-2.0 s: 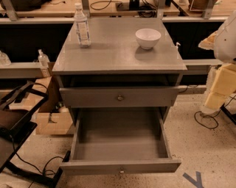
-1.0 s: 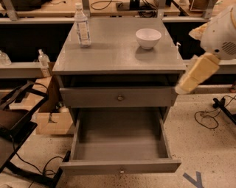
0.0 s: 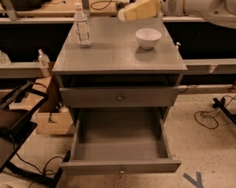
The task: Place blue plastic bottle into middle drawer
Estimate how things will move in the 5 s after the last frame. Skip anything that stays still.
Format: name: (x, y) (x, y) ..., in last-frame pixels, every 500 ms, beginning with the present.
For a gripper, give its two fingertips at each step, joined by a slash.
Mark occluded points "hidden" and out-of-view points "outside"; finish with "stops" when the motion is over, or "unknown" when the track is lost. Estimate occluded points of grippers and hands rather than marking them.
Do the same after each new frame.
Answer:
robot gripper with yellow fingers: (121, 15)/(142, 0) (102, 8)/(123, 0) (98, 10)/(116, 0) (87, 14)/(104, 2) (77, 18)/(93, 8) (74, 20)/(90, 10) (71, 24)/(87, 13) (70, 26)/(82, 17) (70, 27)/(77, 21) (69, 27)/(76, 22) (69, 27)/(74, 23)

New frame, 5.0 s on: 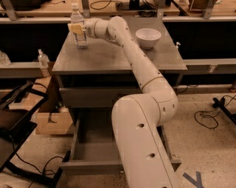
clear plastic bottle with blue label: (79, 28) (79, 19) (84, 10) (90, 14) (97, 36) (104, 58) (107, 65) (104, 71) (102, 85) (100, 99) (98, 107)
robot gripper with yellow fingers: (69, 27)/(74, 23) (69, 19)/(74, 15) (73, 9)/(78, 5) (78, 12)/(84, 7) (85, 35)/(91, 29) (92, 59)/(98, 51) (95, 66)/(101, 58) (92, 73)/(98, 64) (91, 87)/(97, 78) (90, 101)/(95, 93) (89, 109)/(93, 101)

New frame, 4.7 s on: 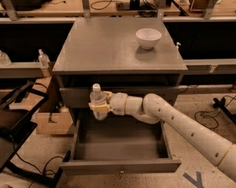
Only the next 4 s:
clear plastic bottle with blue label: (99, 103) (97, 109) (93, 116) (90, 122) (91, 128) (95, 133) (95, 134) (94, 134) (93, 135)
robot gripper with yellow fingers: (90, 105)/(94, 97) (88, 111)/(92, 103) (85, 119)/(89, 110) (83, 126)/(86, 117) (84, 131)/(87, 123) (87, 135)/(91, 127) (88, 136)/(92, 128) (87, 139)/(93, 126) (87, 147)/(97, 119)

